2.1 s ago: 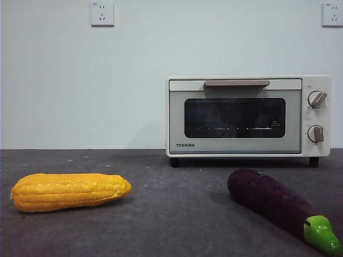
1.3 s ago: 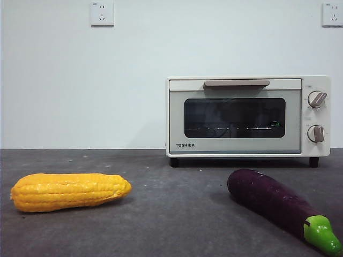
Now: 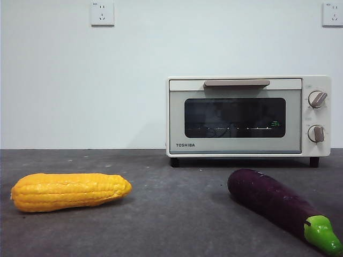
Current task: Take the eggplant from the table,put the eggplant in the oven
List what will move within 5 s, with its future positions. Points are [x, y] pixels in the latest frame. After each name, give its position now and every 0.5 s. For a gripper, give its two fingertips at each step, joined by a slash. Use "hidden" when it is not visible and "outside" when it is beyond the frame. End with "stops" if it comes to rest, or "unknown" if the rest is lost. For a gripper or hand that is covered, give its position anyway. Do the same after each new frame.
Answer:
left gripper: outside outside outside outside outside outside outside [192, 13]/[190, 12] [212, 55]/[211, 53] [224, 58]/[223, 57] [227, 71]/[226, 70]

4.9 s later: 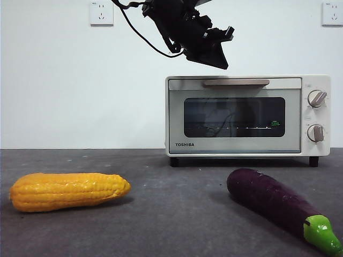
oven door with glass window: [235, 116] [235, 116] [235, 116] [238, 116] [245, 126] [251, 150] [253, 160] stops
left gripper: [227, 67]/[226, 66] [228, 79]/[227, 78] [230, 79]/[228, 78] [252, 83]/[251, 82] [287, 104]/[285, 103] [311, 106]/[309, 104] [290, 64]/[287, 63] outside outside outside outside

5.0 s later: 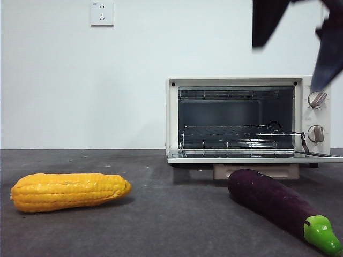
purple eggplant: [282, 209] [282, 209] [282, 209] [283, 207] [271, 180] [240, 117] [235, 90] [239, 104] [240, 114] [246, 122] [246, 123]
right gripper: [257, 48]/[315, 90] [274, 164]/[341, 178] [283, 209]/[339, 215] [296, 225]/[330, 224] [286, 196]/[310, 194] [252, 127]/[273, 129] [241, 94]/[258, 101] [240, 107]/[252, 113] [236, 114]/[248, 123] [234, 113]/[255, 127] [238, 104]/[260, 117]

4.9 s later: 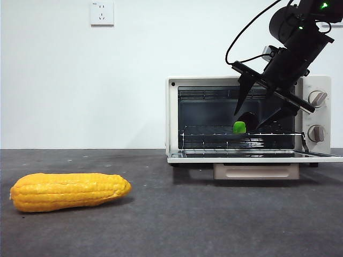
left gripper: outside outside outside outside outside outside [137, 24]/[137, 23] [136, 57]/[136, 56] [140, 109]/[140, 108] [152, 150]/[152, 148] [171, 171]/[171, 169]
right gripper: [235, 115]/[256, 128] [251, 59]/[275, 73] outside outside outside outside outside outside outside outside outside

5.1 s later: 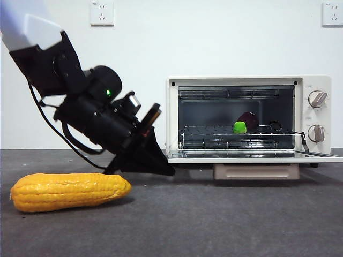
purple eggplant: [246, 123] [247, 120] [245, 117] [239, 117] stops
oven door with glass window: [253, 160] [255, 152] [250, 137] [240, 118] [236, 116] stops
left gripper: [174, 173]/[173, 172] [181, 171]/[181, 169] [186, 150]/[185, 149] [181, 109]/[180, 108] [178, 89]/[178, 88] outside outside outside outside outside outside
right gripper: outside outside outside outside outside outside outside outside outside [330, 27]/[335, 29] [315, 30]/[319, 32]

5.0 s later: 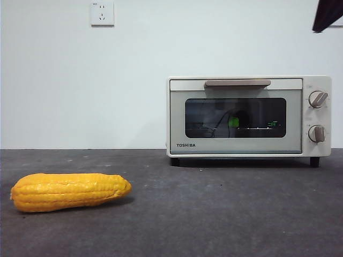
right gripper: [314, 30]/[318, 32] [279, 15]/[282, 18] [277, 13]/[280, 16] [277, 13]/[280, 16] [277, 13]/[280, 16] [279, 13]/[282, 16] [296, 0]/[300, 2] outside outside outside outside

